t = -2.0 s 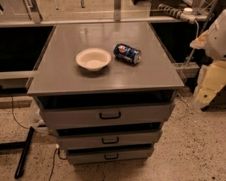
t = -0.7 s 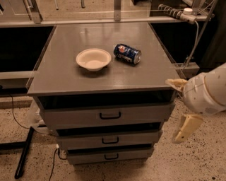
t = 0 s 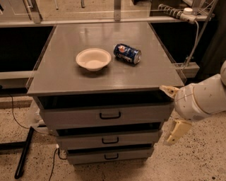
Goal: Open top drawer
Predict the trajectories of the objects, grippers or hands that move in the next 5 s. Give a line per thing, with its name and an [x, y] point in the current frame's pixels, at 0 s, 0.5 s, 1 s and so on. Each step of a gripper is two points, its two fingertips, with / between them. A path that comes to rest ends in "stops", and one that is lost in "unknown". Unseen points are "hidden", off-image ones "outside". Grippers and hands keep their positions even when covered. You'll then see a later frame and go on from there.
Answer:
robot gripper with yellow fingers: [160, 87]/[166, 144] [157, 88]/[163, 142] [155, 90]/[160, 142] [152, 92]/[157, 142] [148, 94]/[153, 140] [145, 93]/[150, 137] [145, 93]/[149, 135] [147, 94]/[149, 135] [148, 94]/[149, 135] [146, 98]/[146, 128] [145, 105]/[145, 120]

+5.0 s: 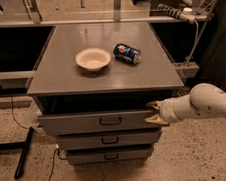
grey drawer with black handle: [108, 115] [108, 115] [108, 116] [108, 116] [108, 116] [108, 116] [108, 119] stops
robot gripper with yellow fingers: [145, 105]/[145, 120] [147, 106]/[146, 120] [147, 106]/[147, 120] [147, 106]/[147, 120] [148, 106]/[148, 127] [151, 109]/[151, 127] [152, 114]/[153, 125] [153, 116]/[153, 126] [153, 118]/[153, 128] [153, 117]/[154, 130] [152, 114]/[154, 136]

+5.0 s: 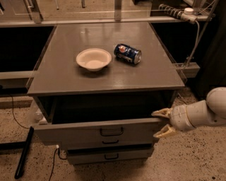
grey drawer with black handle: [108, 120] [109, 121] [109, 122] [109, 123] [109, 124] [109, 124] [109, 124] [109, 123] [109, 123] [109, 124] [109, 126]
robot gripper with yellow fingers: [152, 114]/[154, 136] [152, 117]/[154, 130] [153, 119]/[154, 129] [153, 121]/[154, 131] [154, 123]/[154, 132] [154, 123]/[154, 132] [153, 123]/[154, 132] [152, 121]/[154, 136] [151, 119]/[153, 140] [150, 120]/[153, 141] [151, 125]/[153, 137]

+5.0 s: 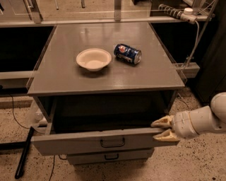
grey drawer with black handle: [109, 126] [109, 130] [109, 132] [109, 132] [109, 132] [109, 132] [110, 135] [111, 140] [111, 143] stops
robot gripper with yellow fingers: [151, 125]/[153, 137] [156, 133]/[157, 144] [158, 136]/[158, 147] [157, 136]/[158, 147] [157, 132]/[159, 157] [159, 132]/[163, 163] [158, 140]/[160, 156] [163, 153]/[165, 166] [167, 160]/[168, 172] [168, 162]/[169, 175] [167, 161]/[169, 174]

